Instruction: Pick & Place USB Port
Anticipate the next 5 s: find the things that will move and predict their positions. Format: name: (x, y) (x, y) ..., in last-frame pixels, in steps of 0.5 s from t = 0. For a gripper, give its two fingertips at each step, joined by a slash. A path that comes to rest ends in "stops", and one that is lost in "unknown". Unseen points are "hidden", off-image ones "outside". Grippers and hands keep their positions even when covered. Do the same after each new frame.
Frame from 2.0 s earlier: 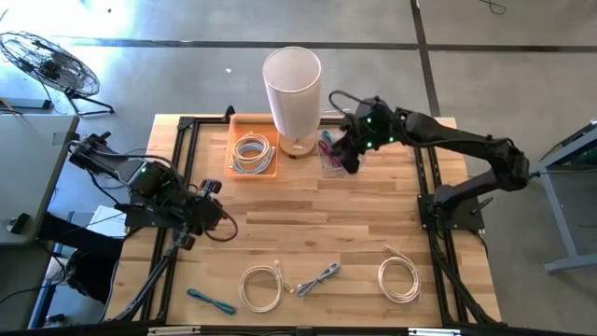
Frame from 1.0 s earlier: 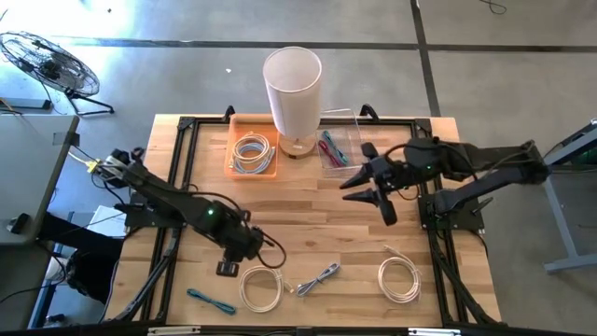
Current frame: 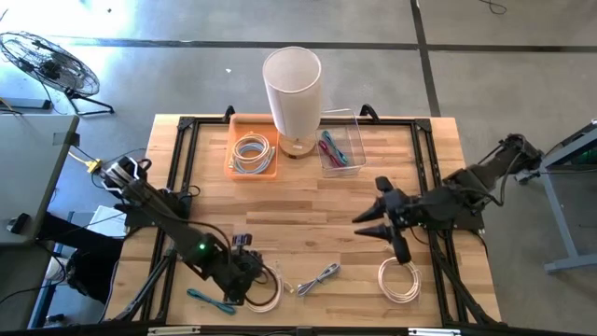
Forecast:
white coiled cable: (262, 287) (262, 287) (262, 287) (261, 287) (259, 241) (256, 195) (236, 162) (243, 155) (249, 151) stops
robot's left gripper: (256, 268)/(254, 278) (258, 264)/(259, 273) (257, 265)/(257, 274) (256, 266)/(256, 268) (256, 228)/(257, 230) (258, 170)/(258, 172) (222, 136)/(223, 138) (234, 143)/(234, 145) (238, 134)/(239, 135) (238, 130)/(240, 134) (234, 130)/(238, 138)
robot's right gripper: (355, 232)/(353, 222) (364, 242)/(361, 232) (365, 241)/(362, 231) (365, 240)/(362, 231) (378, 221)/(375, 212) (389, 208)/(387, 198) (390, 199)/(389, 190) (391, 191)/(391, 182) (391, 187)/(391, 178) stops

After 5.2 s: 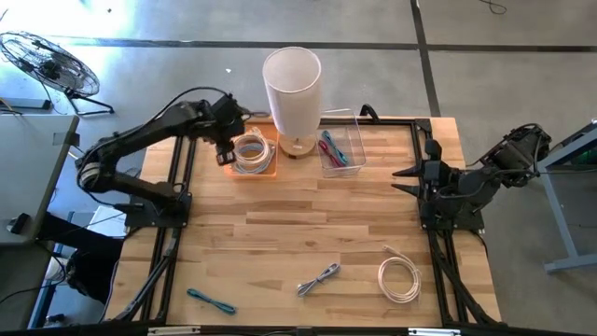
teal bundled cable: (212, 301) (212, 301) (212, 301) (212, 301) hidden hidden hidden (297, 222) (329, 180) (339, 175) (338, 175)
robot's left gripper: (229, 135)/(232, 144) (237, 190)/(234, 201) (229, 261)/(224, 272) (221, 292)/(217, 304) (210, 296)/(206, 306) (207, 297)/(204, 306) (231, 289)/(231, 290) (286, 208)/(286, 209) (335, 179)/(335, 180) (343, 177)/(342, 178) (342, 178)/(342, 179)
robot's right gripper: (392, 185)/(393, 176) (392, 183)/(393, 174) (392, 193)/(392, 184) (392, 194)/(392, 185) (392, 200)/(391, 191) (388, 208)/(387, 199) (387, 208)/(386, 198) (380, 197)/(380, 187) (379, 183)/(380, 168) (359, 187)/(359, 166) (335, 192)/(333, 172)

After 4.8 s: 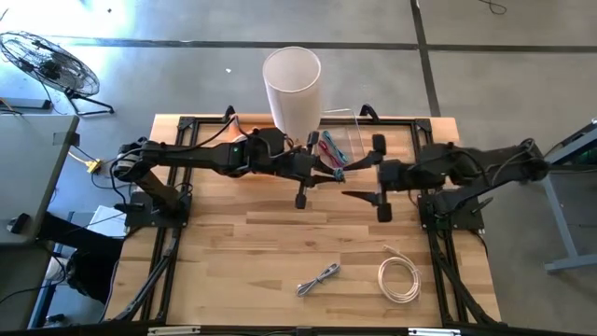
teal bundled cable: (339, 175) (337, 176) (339, 173) (349, 151) (350, 130) (349, 126) (350, 139) (341, 148) stops
robot's left gripper: (342, 178)/(342, 179) (341, 178)/(341, 179) (341, 176)/(340, 182) (333, 179)/(330, 192) (301, 188)/(298, 201) (267, 192)/(267, 205) (260, 201)/(260, 214) (259, 201)/(259, 213) (256, 209)/(255, 222) (258, 214)/(257, 227) (262, 221)/(261, 234)
robot's right gripper: (341, 192)/(340, 171) (334, 190)/(333, 173) (334, 181)/(334, 179) (349, 166)/(349, 164) (350, 136)/(351, 135) (341, 126)/(342, 125) (347, 125)/(351, 122) (346, 137)/(352, 131) (364, 174)/(364, 166) (402, 206)/(396, 194) (410, 230)/(404, 218)

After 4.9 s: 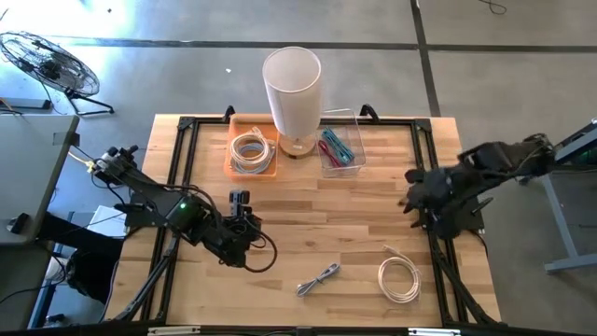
white coiled cable: (399, 278) (399, 278) (399, 278) (399, 278) (399, 278) (399, 278) (399, 278) (399, 278) (399, 278) (399, 278) (384, 270)
robot's left gripper: (261, 220)/(260, 233) (261, 224)/(259, 236) (267, 227)/(264, 240) (280, 233)/(277, 247) (278, 236)/(274, 249) (276, 237)/(272, 250) (276, 242)/(272, 256) stops
robot's right gripper: (411, 227)/(405, 214) (401, 241)/(398, 228) (405, 256)/(405, 243) (401, 264)/(402, 251) (400, 271)/(402, 259) (401, 278)/(404, 266) (389, 277)/(387, 265) (391, 269)/(382, 260) (393, 272)/(383, 263) (389, 271)/(381, 262) (377, 251)/(376, 248)

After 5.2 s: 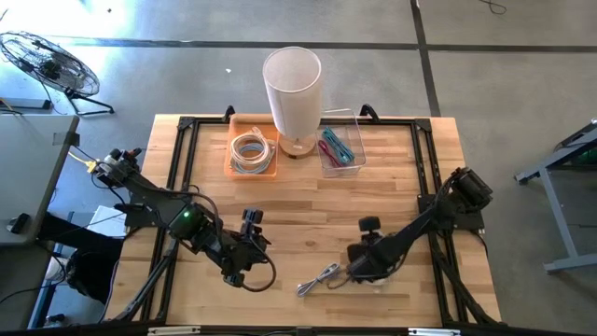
white coiled cable: (375, 265) (373, 267) (372, 267) (370, 267) (358, 261) (341, 249) (336, 240) (329, 217) (324, 213) stops
robot's left gripper: (271, 244)/(267, 257) (270, 245)/(266, 258) (270, 245)/(266, 258) (270, 245)/(266, 258) (272, 242)/(269, 255) (281, 232)/(280, 246) (295, 231)/(296, 246) (298, 217)/(300, 233) (308, 220)/(310, 236) (317, 222)/(317, 237) (318, 225)/(318, 227)
robot's right gripper: (368, 244)/(367, 240) (370, 247)/(369, 244) (368, 248)/(368, 245) (367, 251)/(366, 249) (354, 241)/(353, 239) (339, 225)/(339, 222) (331, 218)/(331, 215) (331, 189)/(332, 186) (327, 185)/(327, 183) stops

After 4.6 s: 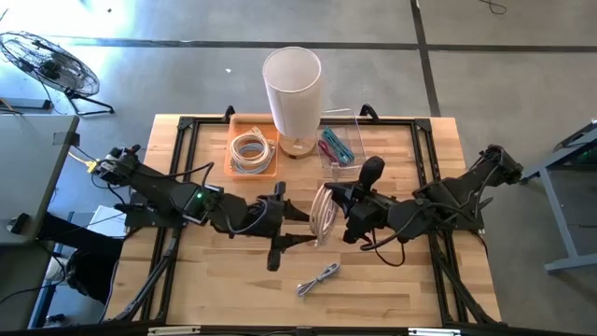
white coiled cable: (324, 214) (323, 208) (314, 196) (294, 173) (270, 160) (250, 152) (251, 150) (252, 146) stops
robot's left gripper: (318, 221)/(317, 237) (318, 225)/(318, 226) (317, 223)/(317, 224) (298, 199)/(298, 200) (251, 187)/(252, 187) (241, 172)/(241, 172) (239, 160)/(238, 161) (242, 158)/(242, 158) (240, 145)/(240, 146) (245, 144)/(244, 145) (245, 143)/(244, 146)
robot's right gripper: (326, 187)/(326, 184) (326, 186)/(326, 183) (325, 191)/(327, 180) (349, 170)/(356, 158) (387, 179)/(392, 167) (397, 179)/(401, 165) (397, 167)/(402, 154) (397, 155)/(403, 143) (393, 155)/(398, 143) stops

